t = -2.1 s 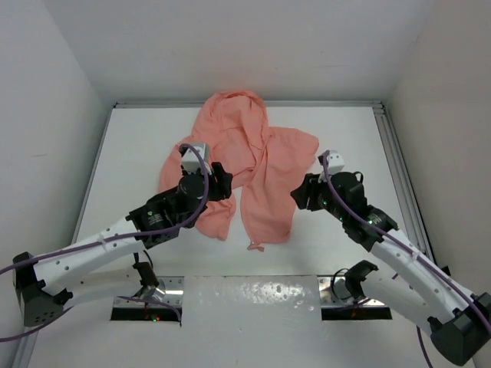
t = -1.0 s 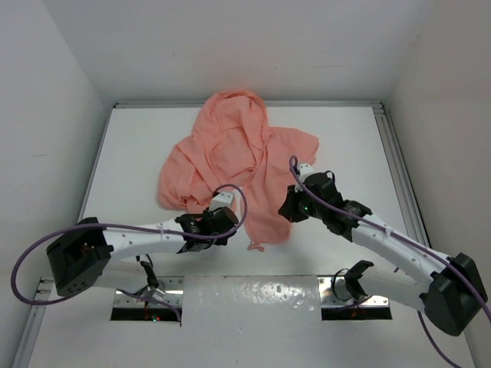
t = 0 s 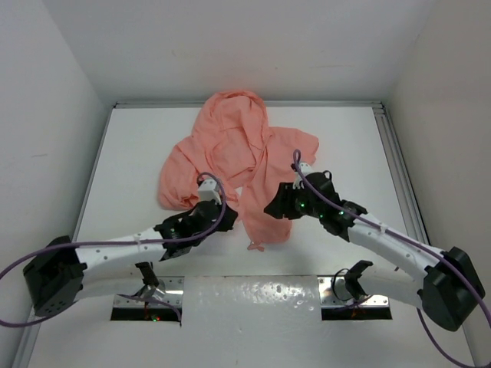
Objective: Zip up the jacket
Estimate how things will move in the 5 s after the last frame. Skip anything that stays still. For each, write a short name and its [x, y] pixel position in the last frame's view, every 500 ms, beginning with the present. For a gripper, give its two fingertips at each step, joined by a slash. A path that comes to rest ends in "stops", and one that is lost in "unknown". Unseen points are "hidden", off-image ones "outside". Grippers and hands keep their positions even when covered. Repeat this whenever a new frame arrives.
robot's left gripper: [234, 212]/[236, 212] [238, 205]/[240, 204] [237, 202]/[238, 201] [238, 202]/[240, 202] [228, 196]/[233, 194] stops
robot's right gripper: [265, 209]/[275, 209] [247, 198]/[252, 201] [243, 202]/[246, 205] [241, 199]/[241, 200] [236, 194]/[237, 194] [234, 197]/[234, 197] [233, 197]/[233, 197] [232, 193]/[232, 193] stops

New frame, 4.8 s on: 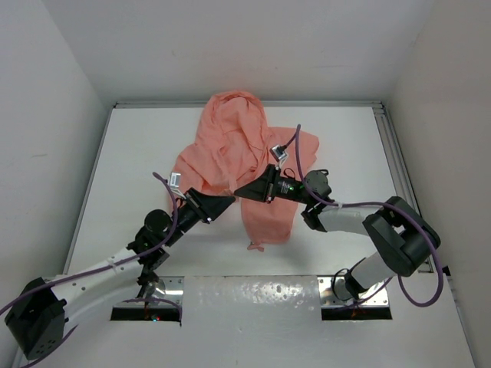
salmon pink hooded jacket: [243, 165] [243, 165] [243, 165] [242, 165] [242, 165] [242, 165] [242, 165] [242, 165] [242, 163] [241, 157] [240, 155]
robot's left gripper: [231, 197]/[234, 196] [232, 196]/[234, 196] [232, 195]/[233, 195] [215, 183]/[216, 183] [219, 186]/[220, 186] [219, 187]/[221, 187] [218, 187]/[219, 187] [215, 186]/[216, 186] [217, 187]/[218, 187] [223, 190]/[224, 190] [227, 191]/[229, 191]
robot's right gripper: [234, 191]/[234, 191] [234, 192]/[234, 193] [234, 193]/[235, 194] [259, 202]/[260, 202] [260, 235]/[265, 234] [258, 239]/[266, 236] [254, 239]/[262, 236] [258, 239]/[259, 239] [254, 232]/[255, 232] [249, 206]/[250, 205] [249, 195]/[249, 194]

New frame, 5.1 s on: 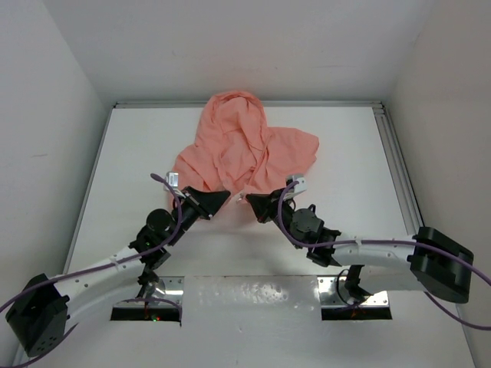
robot's right gripper: [248, 194]/[249, 194] [246, 193]/[247, 193] [244, 195]/[245, 195] [243, 198]/[243, 198] [244, 197]/[244, 197] [245, 196]/[245, 196] [244, 196]/[245, 196] [243, 197]/[244, 197] [242, 193]/[243, 193] [241, 194]/[242, 193] [239, 201]/[240, 201]

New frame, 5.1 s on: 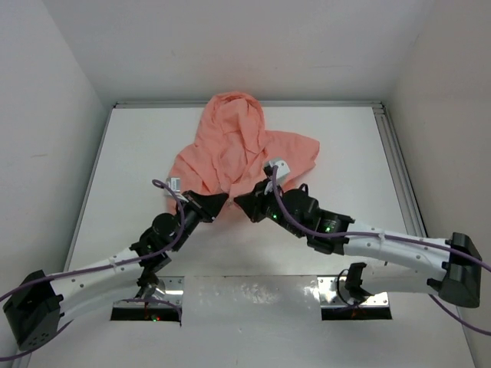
robot's left gripper: [225, 193]/[227, 193] [220, 189]/[222, 189] [230, 193]/[232, 193] [233, 196]/[235, 196] [234, 194]/[235, 194] [232, 195]/[233, 194] [231, 192]/[232, 192] [232, 194]/[234, 194] [233, 194]/[234, 194] stops
robot's right gripper: [236, 197]/[236, 197] [244, 206]/[245, 206] [249, 198]/[250, 198] [250, 195]/[250, 195] [246, 198]/[247, 198] stops

